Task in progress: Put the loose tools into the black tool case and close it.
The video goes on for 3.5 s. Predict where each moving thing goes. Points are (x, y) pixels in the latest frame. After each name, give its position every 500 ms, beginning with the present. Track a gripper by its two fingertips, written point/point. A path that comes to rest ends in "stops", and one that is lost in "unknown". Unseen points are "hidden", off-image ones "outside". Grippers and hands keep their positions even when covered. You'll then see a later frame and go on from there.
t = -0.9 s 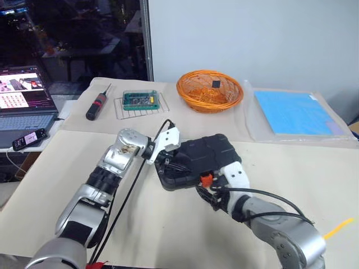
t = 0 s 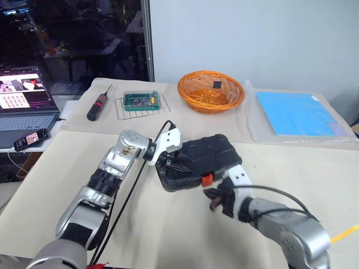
left gripper: (190, 169)/(193, 172) (190, 170)/(192, 173) (190, 170)/(192, 173) (189, 170)/(192, 173) (189, 170)/(192, 173) (188, 170)/(191, 173) (186, 172)/(188, 175) (171, 167)/(177, 180)
right gripper: (203, 192)/(204, 190) (204, 182)/(206, 180) (206, 182)/(207, 180) (207, 187)/(208, 185) (206, 184)/(208, 182) (205, 176)/(207, 174) (200, 177)/(203, 176) (226, 195)/(234, 185)

